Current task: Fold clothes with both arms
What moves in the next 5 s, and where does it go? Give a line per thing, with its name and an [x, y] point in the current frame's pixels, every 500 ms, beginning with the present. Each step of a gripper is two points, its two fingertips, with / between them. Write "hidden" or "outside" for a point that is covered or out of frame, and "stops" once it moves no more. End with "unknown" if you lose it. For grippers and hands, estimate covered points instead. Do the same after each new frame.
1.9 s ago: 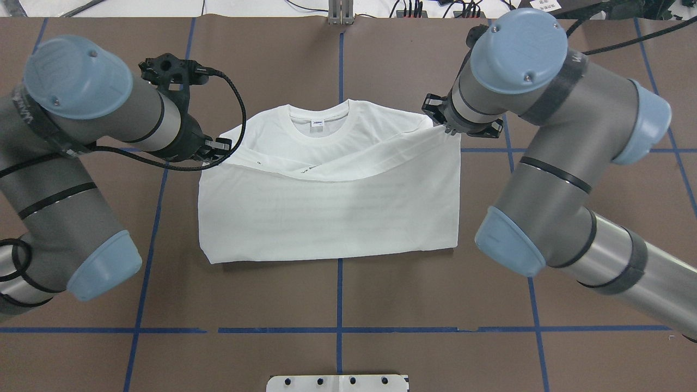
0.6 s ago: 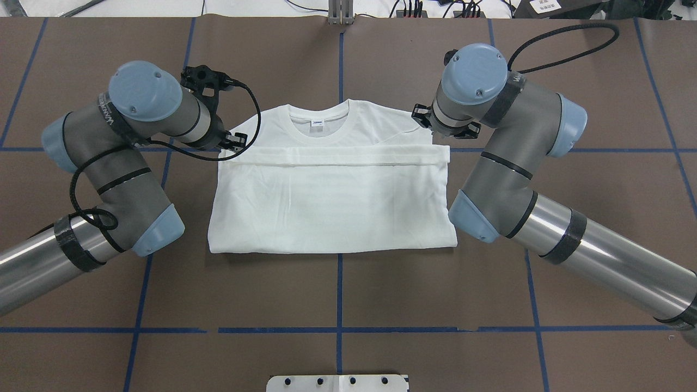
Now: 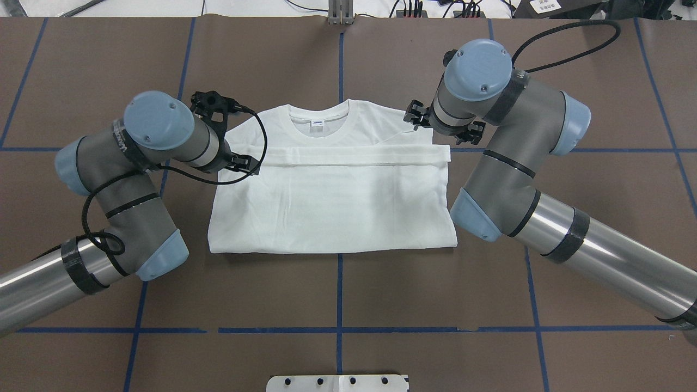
robot's left gripper: [214, 162]/[251, 170] [211, 168]/[248, 176] [205, 129]/[242, 135] [202, 107]/[240, 112] [204, 87]/[242, 93] [179, 118]/[218, 125] [170, 181]/[209, 189] [198, 213]/[232, 215] [206, 227]/[238, 228] [206, 239]/[237, 240] [215, 245]/[235, 246]

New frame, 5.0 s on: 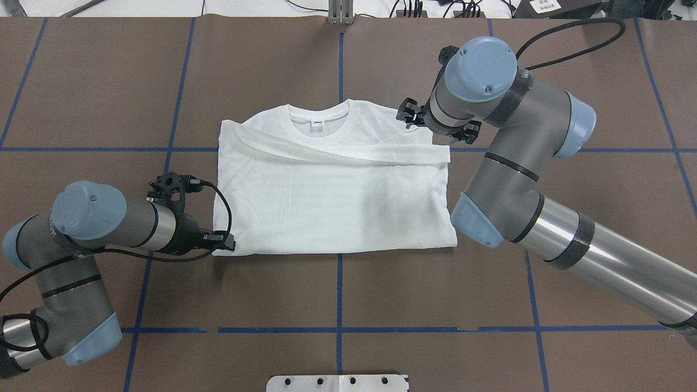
white T-shirt: [332, 182] [331, 184] [325, 185] [286, 165] [267, 148] [260, 145] stops
robot's left gripper: [214, 245]/[236, 246] [226, 250]/[228, 250] [202, 229]/[203, 230] [161, 137]/[163, 138] [171, 65]/[173, 66] [149, 54]/[177, 68] [138, 60]/[173, 76] [136, 63]/[171, 79] stops
robot's right gripper: [410, 125]/[449, 139] [409, 126]/[449, 139] [409, 129]/[449, 142] [406, 131]/[445, 144] [399, 135]/[439, 147] [370, 131]/[407, 146] [341, 152]/[373, 175] [343, 170]/[370, 192] [344, 175]/[371, 196] [344, 178]/[369, 198] [347, 184]/[362, 196]

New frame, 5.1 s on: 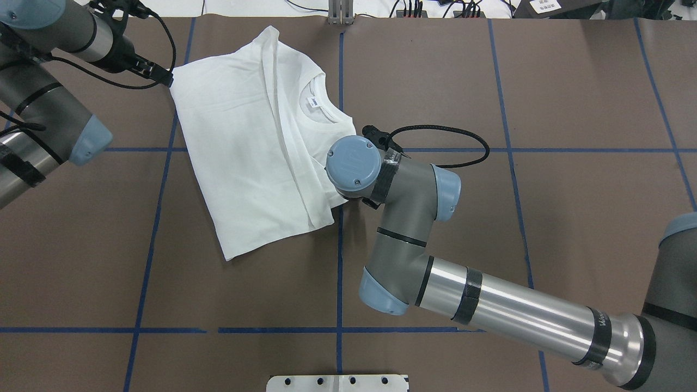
white T-shirt: [260, 145] [268, 151] [305, 183] [326, 209] stops
robot's right gripper: [348, 185]/[360, 195] [361, 192]/[363, 194] [385, 241]/[388, 242] [400, 275]/[405, 278] [398, 244]/[432, 254] [367, 182]/[409, 192] [329, 154]/[366, 164] [322, 151]/[358, 158] [339, 143]/[374, 146] [349, 139]/[384, 140] [390, 133]/[424, 122]

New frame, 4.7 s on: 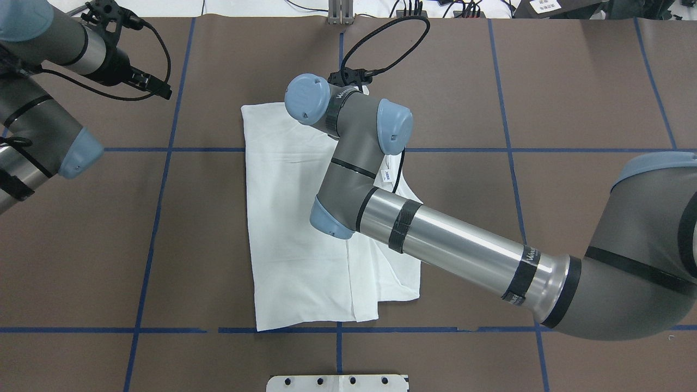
robot's left gripper: [135, 82]/[169, 95] [135, 82]/[169, 95] [135, 82]/[169, 95] [135, 82]/[169, 96] [135, 82]/[169, 96] [135, 82]/[169, 96] [135, 82]/[169, 96] [143, 86]/[178, 97] [172, 145]/[208, 151] [196, 232]/[234, 234] [225, 303]/[264, 297]
robot's right gripper: [360, 138]/[395, 135] [413, 132]/[447, 117] [413, 135]/[450, 121] [373, 175]/[412, 170] [356, 214]/[396, 212] [371, 232]/[409, 229] [431, 260]/[473, 251] [436, 261]/[480, 252] [422, 257]/[466, 256] [424, 257]/[467, 263] [427, 258]/[470, 266]

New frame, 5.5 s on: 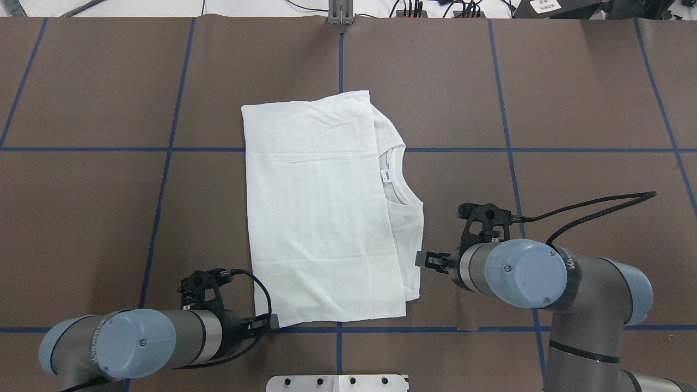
robot's left gripper: [247, 331]/[277, 323] [260, 331]/[284, 324] [261, 323]/[281, 317] [260, 320]/[278, 314] [270, 318]/[270, 318] stops
robot's right gripper: [427, 261]/[469, 269] [427, 261]/[470, 269] [426, 262]/[469, 270] [427, 263]/[469, 271] [425, 265]/[468, 274] [406, 279]/[443, 302] [390, 282]/[423, 308] [386, 281]/[418, 305] [387, 283]/[416, 305] [390, 285]/[414, 303] [395, 290]/[405, 297]

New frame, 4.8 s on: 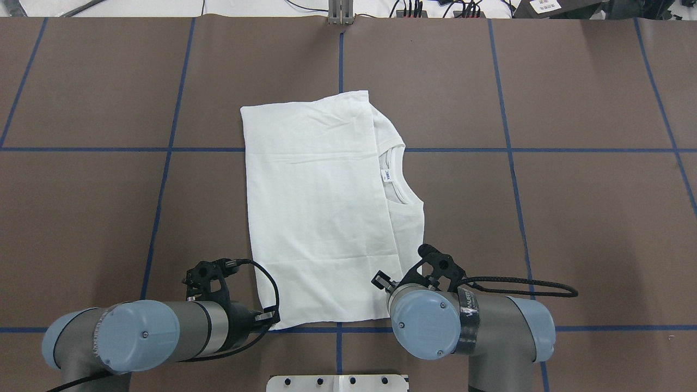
white T-shirt: [328, 211] [329, 212] [329, 212] [329, 212] [329, 212] [329, 212] [329, 212] [331, 214] [332, 216] [338, 228] [343, 241]
robot's left gripper: [273, 319]/[274, 319] [273, 320]/[274, 320] [273, 321]/[274, 320] [273, 321]/[274, 320] [273, 321]/[274, 320] [274, 321]/[274, 320] [274, 321]/[275, 320] [274, 321]/[275, 321] [274, 324]/[274, 323] [274, 328]/[274, 328] [270, 341]/[270, 341]
robot's right gripper: [392, 287]/[410, 301] [399, 292]/[400, 293] [401, 287]/[403, 289] [394, 274]/[424, 295] [393, 275]/[428, 300] [392, 280]/[428, 304] [397, 281]/[422, 299] [402, 283]/[416, 292] [405, 282]/[408, 284] [405, 279]/[409, 281] [428, 290]/[433, 293]

